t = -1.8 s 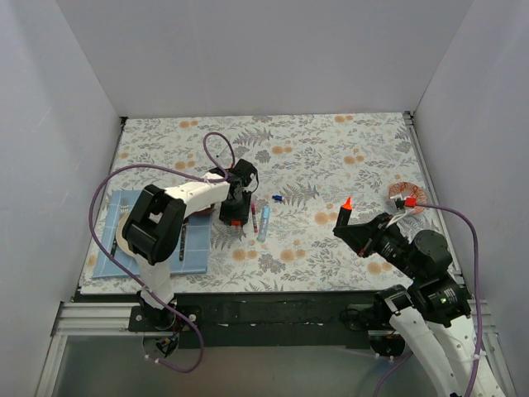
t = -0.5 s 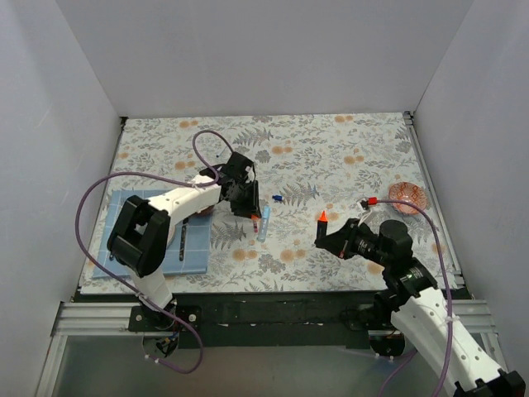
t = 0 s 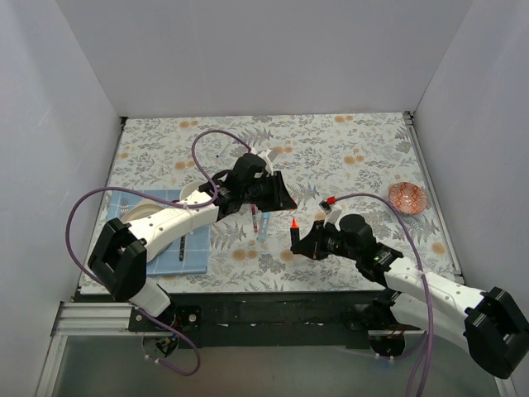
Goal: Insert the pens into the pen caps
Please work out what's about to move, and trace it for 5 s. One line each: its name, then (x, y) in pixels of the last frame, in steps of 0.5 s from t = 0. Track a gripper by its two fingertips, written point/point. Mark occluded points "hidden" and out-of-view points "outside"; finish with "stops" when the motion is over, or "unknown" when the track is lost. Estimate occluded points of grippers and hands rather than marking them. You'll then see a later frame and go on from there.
black highlighter with orange tip: (295, 235) (293, 230) (292, 231) (292, 229) (292, 226) (294, 228) (297, 232) (298, 235) (296, 236) (296, 231) (296, 224)
orange highlighter cap: (291, 205) (292, 207) (293, 208) (291, 208) (290, 209) hidden (297, 215) (300, 219) (297, 220) (297, 213) (298, 205)
robot's left gripper: (289, 207)/(295, 206) (290, 209)/(296, 208) (290, 210)/(297, 208) (292, 217)/(299, 216) (291, 222)/(308, 224) (290, 217)/(309, 222) (297, 213)/(311, 221) (307, 216)/(310, 218) (305, 216)/(307, 218) (299, 227)/(303, 231) (296, 238)/(304, 246)
robot's right gripper: (293, 246)/(293, 246) (291, 242)/(291, 242) (289, 243)/(289, 243) (290, 240)/(290, 240) (287, 237)/(287, 237) (290, 235)/(290, 235) (291, 245)/(291, 245) (293, 248)/(293, 248) (291, 245)/(291, 244) (290, 247)/(290, 247) (291, 234)/(291, 234)

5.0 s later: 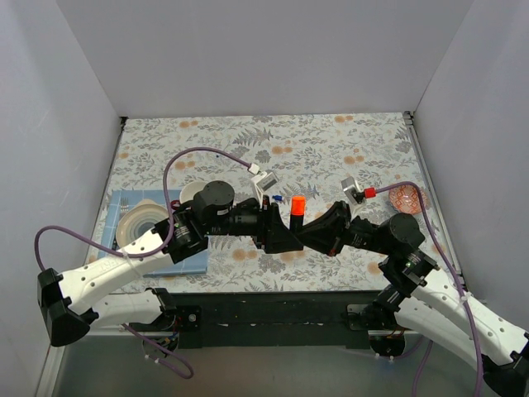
black highlighter with orange tip: (296, 223) (294, 225) (293, 229) (293, 232) (294, 232) (294, 232) (294, 234) (293, 231) (289, 225) (288, 218) (288, 211)
orange highlighter cap: (298, 205) (295, 207) (294, 211) (293, 214) (294, 214) (295, 215) (295, 217) (292, 214) (286, 210) (282, 203) (282, 196)
robot's left gripper: (296, 238)/(304, 246) (284, 218)/(291, 228) (295, 223)/(298, 227) (298, 226)/(300, 229) (295, 222)/(302, 231) (293, 210)/(304, 221) (296, 208)/(306, 216) (298, 210)/(300, 212) (289, 208)/(290, 211) (288, 200)/(289, 202) (287, 193)/(288, 195)
robot's right gripper: (291, 234)/(291, 234) (290, 236)/(290, 236) (287, 243)/(287, 243) (285, 248)/(283, 238) (284, 244)/(284, 243) (284, 246)/(284, 245) (285, 249)/(284, 248) (284, 247)/(283, 245) (285, 241)/(285, 239) (285, 232)/(284, 231) (285, 224)/(284, 222)

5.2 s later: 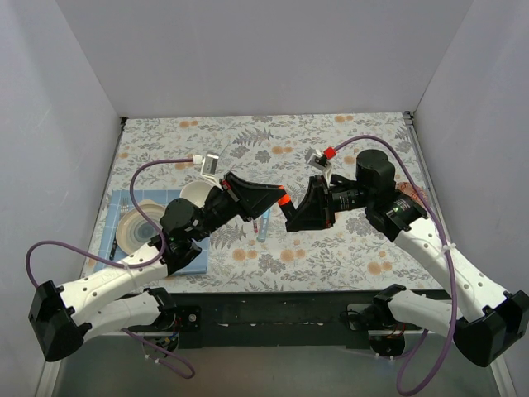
black highlighter with orange tip: (288, 210) (291, 213) (303, 237) (292, 237) (283, 237) (273, 233) stops
orange highlighter cap: (282, 195) (285, 198) (296, 222) (289, 223) (283, 224) (279, 220) stops
thin white pen: (223, 150) (223, 150) (223, 150) (223, 150) (223, 150) (223, 150) (223, 150) (225, 152) (227, 155) (230, 160) (244, 183)
robot's left gripper: (287, 194)/(289, 196) (290, 199)/(292, 199) (297, 215)/(300, 215) (287, 209)/(290, 209) (284, 221)/(288, 221) (273, 205)/(287, 206) (230, 148)/(242, 147) (215, 152)/(226, 152) (218, 154)/(223, 154) (229, 165)/(232, 165) (244, 186)/(247, 186)
robot's right gripper: (285, 224)/(285, 222) (288, 225)/(288, 224) (300, 226)/(301, 216) (315, 245)/(325, 234) (317, 239)/(330, 230) (317, 238)/(330, 230) (317, 237)/(330, 228) (315, 231)/(328, 224) (315, 229)/(328, 222) (316, 232)/(328, 226) (305, 209)/(317, 213)

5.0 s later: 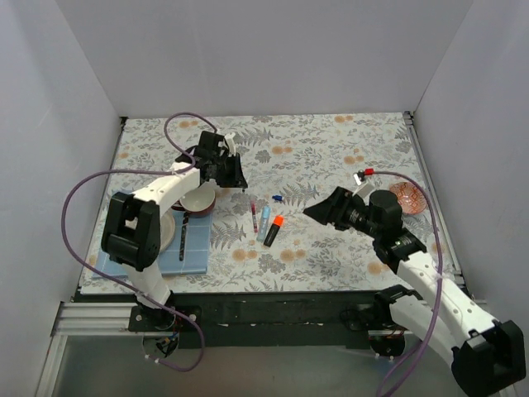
thin white pen: (243, 182) (257, 197) (264, 203) (265, 204) (260, 204) (250, 204) (239, 203) (233, 199) stops
robot's left gripper: (244, 186)/(247, 186) (261, 198)/(263, 198) (267, 203)/(268, 203) (267, 205)/(271, 207) (269, 209)/(270, 210) (253, 207)/(254, 207) (242, 207)/(244, 209) stops
robot's right gripper: (305, 209)/(317, 213) (287, 188)/(297, 190) (267, 191)/(272, 192) (262, 188)/(262, 188) (257, 194)/(261, 193) (276, 187)/(287, 182) (285, 188)/(297, 191) (282, 189)/(293, 194) (277, 194)/(287, 200) stops

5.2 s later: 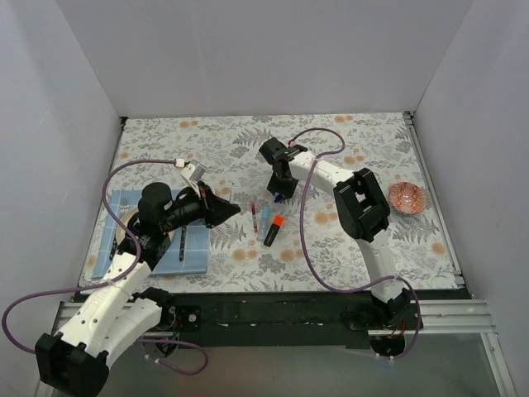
thin white pen: (231, 198) (230, 198) (234, 201) (254, 217) (276, 233) (291, 233) (294, 231) (295, 230) (295, 230) (295, 232) (297, 237)
small blue pen cap: (278, 198) (281, 201) (305, 220) (310, 221) (306, 202) (300, 207) (299, 209) (299, 211) (299, 214) (298, 218) (300, 224)
robot's left gripper: (238, 206)/(240, 207) (237, 206)/(239, 207) (239, 206)/(241, 207) (260, 232)/(261, 233) (284, 246)/(285, 246) (296, 245)/(298, 245) (299, 242)/(300, 243) (299, 243)/(301, 244) (299, 243)/(301, 244) (300, 242)/(301, 243) (300, 248)/(301, 249)
robot's right gripper: (276, 194)/(285, 197) (283, 198)/(286, 199) (305, 218)/(307, 218) (310, 219)/(312, 219) (307, 191)/(310, 191) (301, 200)/(303, 200) (300, 201)/(301, 201) (299, 203)/(301, 204) (299, 206)/(301, 207) (298, 211)/(299, 212) (301, 220)/(302, 221)

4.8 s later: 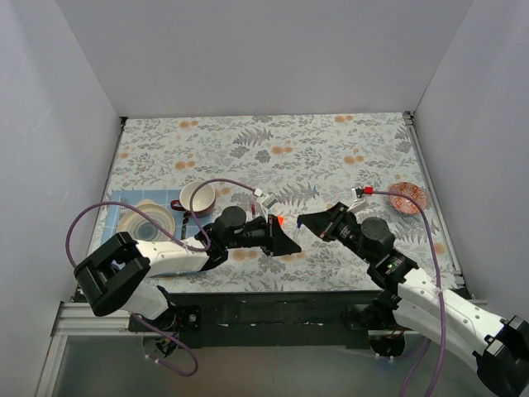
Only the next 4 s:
thin white pen: (296, 236) (299, 239) (301, 242) (302, 242) (296, 223) (301, 226) (303, 232) stops
small blue pen cap: (298, 223) (303, 227) (306, 231) (307, 232) (298, 212) (304, 215) hidden hidden (304, 222)
robot's left gripper: (299, 246)/(301, 247) (302, 247)/(303, 248) (303, 251)/(305, 252) (305, 251)/(307, 252) (303, 240)/(305, 242) (303, 236)/(306, 236) (296, 240)/(304, 241) (286, 226)/(313, 230) (264, 211)/(281, 228)
robot's right gripper: (299, 217)/(300, 217) (304, 220)/(304, 221) (307, 226)/(308, 227) (307, 228)/(308, 228) (305, 223)/(311, 223) (316, 230)/(326, 229) (324, 232)/(334, 232) (320, 232)/(338, 230) (328, 217)/(350, 213)

